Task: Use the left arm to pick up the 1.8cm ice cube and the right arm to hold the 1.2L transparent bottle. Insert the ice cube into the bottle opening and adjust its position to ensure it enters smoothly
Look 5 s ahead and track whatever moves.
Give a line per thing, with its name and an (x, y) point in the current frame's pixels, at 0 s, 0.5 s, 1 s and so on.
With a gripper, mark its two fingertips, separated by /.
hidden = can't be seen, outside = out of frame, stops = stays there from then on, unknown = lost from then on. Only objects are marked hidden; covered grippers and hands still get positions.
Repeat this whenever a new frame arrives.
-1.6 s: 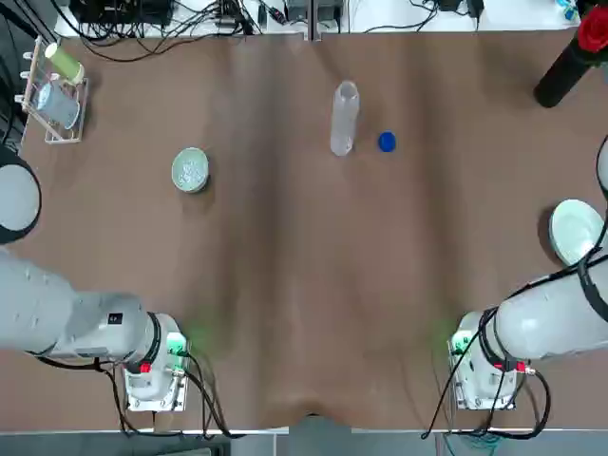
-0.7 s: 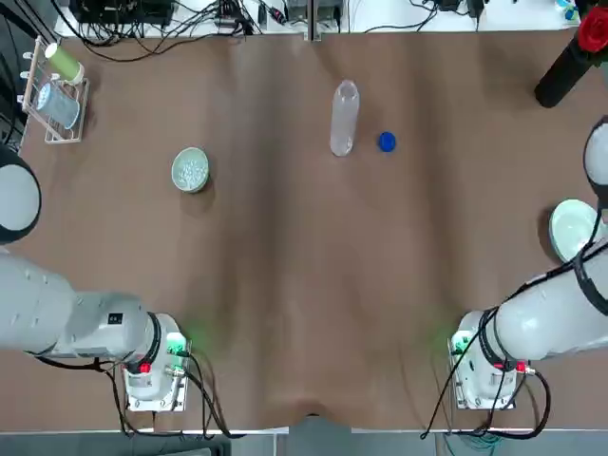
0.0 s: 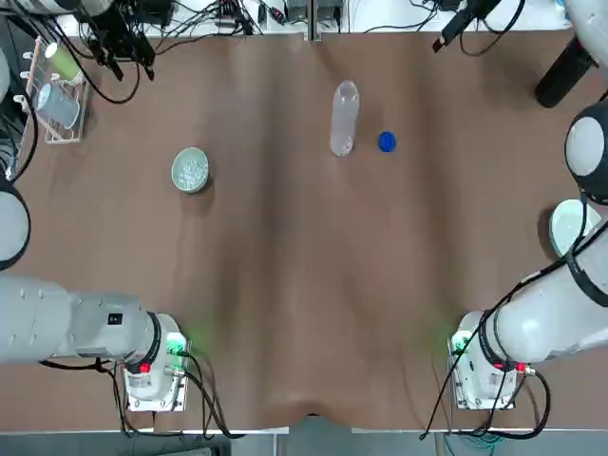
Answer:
left gripper: (121, 79)/(152, 79) (140, 101)/(169, 101) (159, 123)/(186, 123) (172, 143)/(197, 144) (176, 157)/(199, 159) (177, 165)/(201, 167) (179, 169)/(203, 171) (181, 171)/(203, 173) (184, 171)/(201, 173) (184, 170)/(199, 172) (183, 167)/(196, 169)
right gripper: (434, 49)/(439, 40) (409, 75)/(411, 59) (384, 101)/(383, 79) (365, 123)/(362, 96) (357, 135)/(355, 106) (353, 136)/(352, 109) (350, 136)/(349, 111) (348, 137)/(347, 114) stops

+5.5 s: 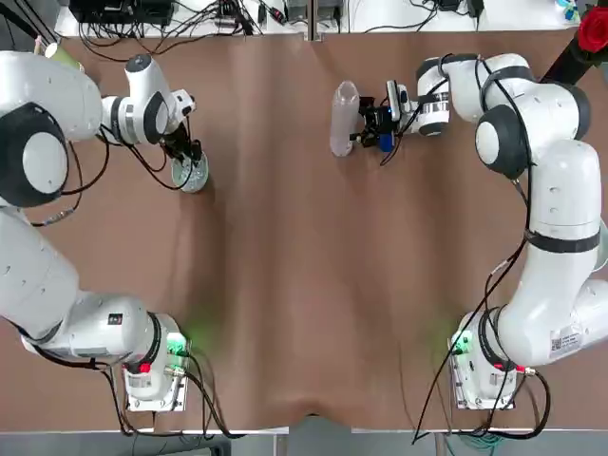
clear ice cube: (187, 163) (184, 150) (196, 129) (219, 103) (246, 82) (287, 78) (328, 74) (348, 70) (349, 74) (350, 79) (347, 82)
left gripper: (181, 162)/(194, 164) (178, 149)/(190, 151) (190, 128)/(203, 130) (213, 104)/(226, 104) (240, 83)/(253, 83) (280, 80)/(294, 78) (321, 77)/(335, 73) (341, 74)/(355, 68) (342, 78)/(356, 72) (343, 83)/(357, 77) (340, 85)/(354, 79)

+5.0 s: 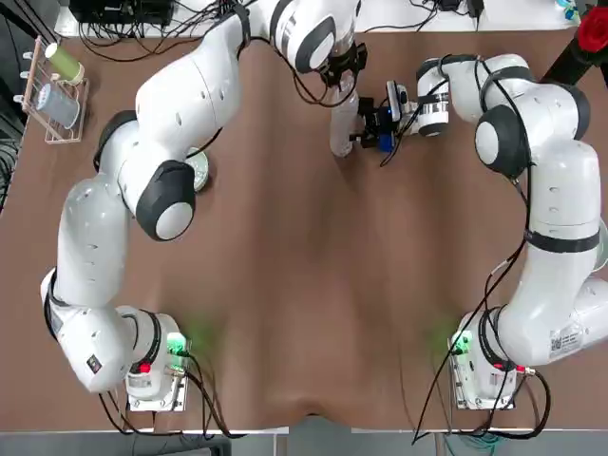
clear ice cube: (347, 82) (346, 82) (340, 148) stops
left gripper: (340, 85)/(354, 79) (338, 85)/(354, 79) (333, 89)/(360, 77) (318, 81)/(349, 68) (270, 56)/(302, 49) (215, 37)/(250, 34) (164, 41)/(199, 39) (128, 59)/(161, 62) (110, 51)/(145, 55) outside outside
right gripper: (350, 137)/(348, 117) (350, 137)/(348, 117) (350, 137)/(348, 117) (350, 137)/(349, 114) (359, 132)/(357, 104) (383, 126)/(377, 100) (411, 95)/(404, 74) (442, 66)/(439, 50) (467, 36)/(466, 24) outside outside

